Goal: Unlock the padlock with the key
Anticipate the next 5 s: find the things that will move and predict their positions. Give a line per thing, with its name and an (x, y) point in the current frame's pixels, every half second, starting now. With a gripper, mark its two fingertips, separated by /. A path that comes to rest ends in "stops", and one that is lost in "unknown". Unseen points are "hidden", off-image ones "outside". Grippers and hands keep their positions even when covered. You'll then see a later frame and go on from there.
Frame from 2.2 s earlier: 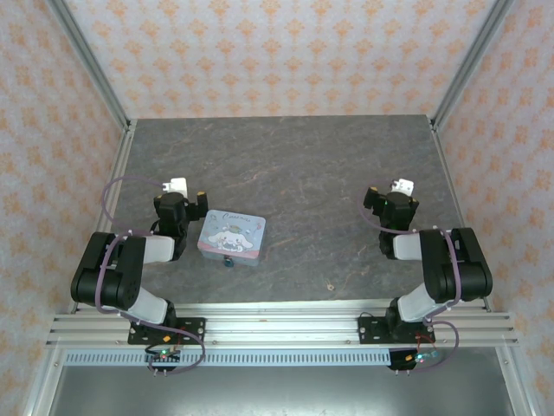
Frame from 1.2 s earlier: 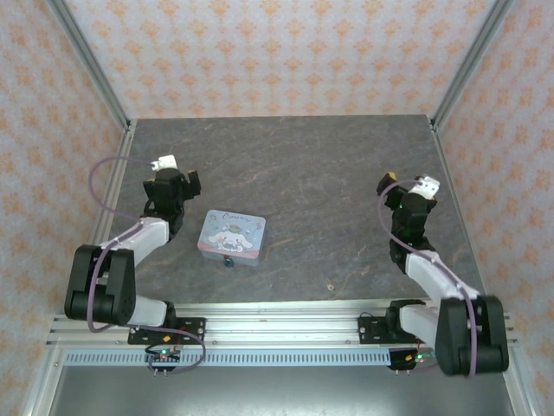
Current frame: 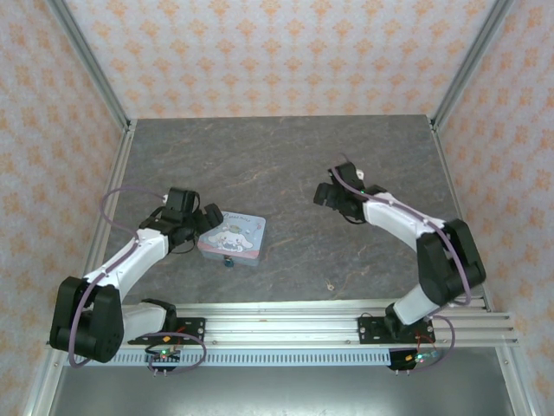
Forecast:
light blue cartoon tin box: (231, 237) (234, 238) (253, 240) (267, 239) (274, 230) (283, 216) (290, 209) stops
small teal padlock: (229, 262) (231, 262) (251, 264) (265, 264) (274, 254) (284, 238) (291, 230) stops
robot's left gripper: (189, 230)/(216, 216) (202, 235)/(226, 221) (224, 242)/(249, 230) (240, 238)/(265, 226) (242, 233)/(267, 221) (254, 219)/(279, 208) (262, 212)/(288, 202) (252, 202)/(278, 192) (241, 204)/(266, 192) (244, 217)/(268, 203) (245, 219)/(269, 206)
robot's right gripper: (323, 196)/(352, 205) (324, 197)/(351, 207) (295, 232)/(317, 239) (288, 246)/(308, 251) (289, 240)/(302, 244) (299, 215)/(313, 222) (301, 211)/(319, 222) (300, 214)/(320, 225) (309, 223)/(330, 232) (325, 269)/(343, 273) (327, 276)/(341, 279)

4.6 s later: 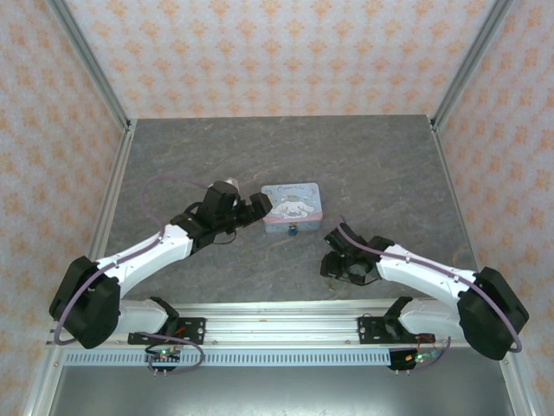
small metal key: (330, 285) (330, 285) (330, 285) (330, 285) (318, 278) (317, 279) stops
robot's right gripper: (327, 270)/(344, 275) (327, 277)/(341, 280) (327, 284)/(339, 285) (333, 284)/(337, 285) (315, 273)/(315, 273) (301, 263)/(308, 265) (314, 270)/(331, 274) (311, 271)/(328, 274) (308, 269)/(323, 272) (299, 273)/(314, 275) (294, 267)/(309, 269)

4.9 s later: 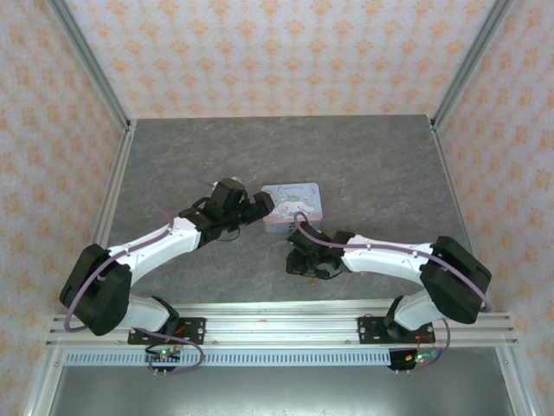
robot's right gripper: (292, 267)/(307, 269) (305, 272)/(320, 274) (305, 278)/(319, 278) (309, 278)/(318, 277) (313, 272)/(315, 272) (312, 262)/(313, 262) (297, 252)/(298, 252) (314, 252)/(315, 252) (310, 261)/(313, 260) (301, 259)/(315, 256) (301, 262)/(315, 262)

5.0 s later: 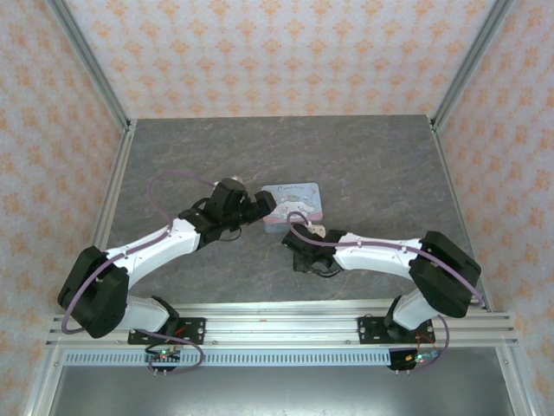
small metal key: (306, 271) (304, 273) (304, 275) (304, 274) (308, 273) (316, 276) (316, 276) (316, 276) hidden hidden (287, 216)
robot's left gripper: (247, 215)/(271, 202) (247, 215)/(271, 202) (247, 216)/(272, 203) (248, 217)/(272, 204) (248, 216)/(272, 204) (248, 216)/(272, 204) (248, 217)/(273, 204) (249, 217)/(273, 204) (251, 218)/(274, 204) (275, 221)/(290, 204) (280, 220)/(286, 204)
robot's right gripper: (301, 262)/(315, 262) (302, 264)/(313, 264) (304, 266)/(313, 266) (309, 266)/(310, 266) (308, 258)/(308, 258) (310, 264)/(326, 266) (316, 268)/(325, 269) (319, 267)/(320, 267) (311, 257)/(312, 257) (302, 233)/(302, 233) (291, 212)/(291, 212)

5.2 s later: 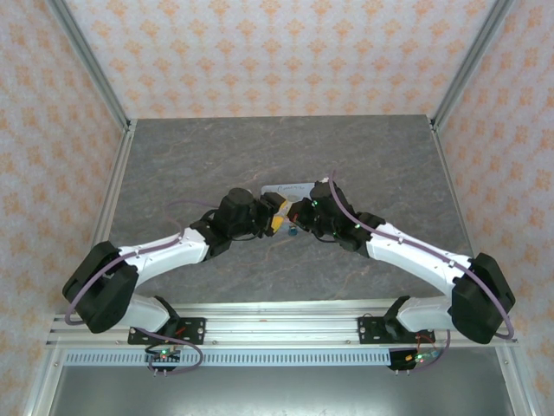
small metal key: (287, 216) (286, 215) (285, 215) (284, 215) (284, 215) hidden hidden hidden (280, 191) (278, 183) (275, 177)
robot's left gripper: (282, 218)/(286, 202) (284, 216)/(286, 204) (283, 213)/(284, 208) (282, 211)/(282, 210) (279, 211)/(279, 211) (273, 198)/(273, 198) (274, 197)/(275, 197) (278, 193)/(279, 193) (277, 191)/(278, 191) (273, 177)/(273, 177) (271, 174)/(271, 174)
robot's right gripper: (290, 211)/(290, 212) (288, 209)/(288, 209) (288, 210)/(288, 210) (288, 210)/(288, 211) (287, 207)/(294, 213) (299, 201)/(311, 212) (292, 192)/(305, 205) (286, 188)/(298, 200) (289, 187)/(298, 197) (289, 178)/(295, 186) (285, 173)/(288, 181)

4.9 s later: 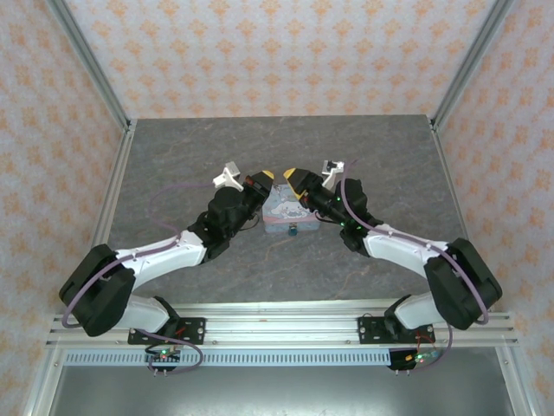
small metal key: (275, 177) (276, 177) (277, 177) (278, 178) (279, 178) (279, 180) (281, 184) (288, 189) (294, 194) (299, 198) (304, 202)
robot's left gripper: (270, 174)/(270, 174) (271, 173)/(271, 173) (273, 175)/(273, 175) (274, 172)/(274, 172) (275, 171)/(275, 171) (276, 172)/(276, 172) (275, 175)/(277, 172) (250, 191)/(269, 175) (245, 223)/(272, 218) (268, 236)/(288, 237) (273, 238)/(292, 240)
robot's right gripper: (286, 173)/(290, 181) (284, 171)/(286, 178) (282, 174)/(283, 180) (279, 178)/(280, 182) (278, 178)/(280, 183) (281, 183)/(281, 184) (283, 184)/(283, 184) (291, 188)/(291, 188) (299, 195)/(299, 195) (311, 196)/(311, 196) (310, 202)/(310, 202)

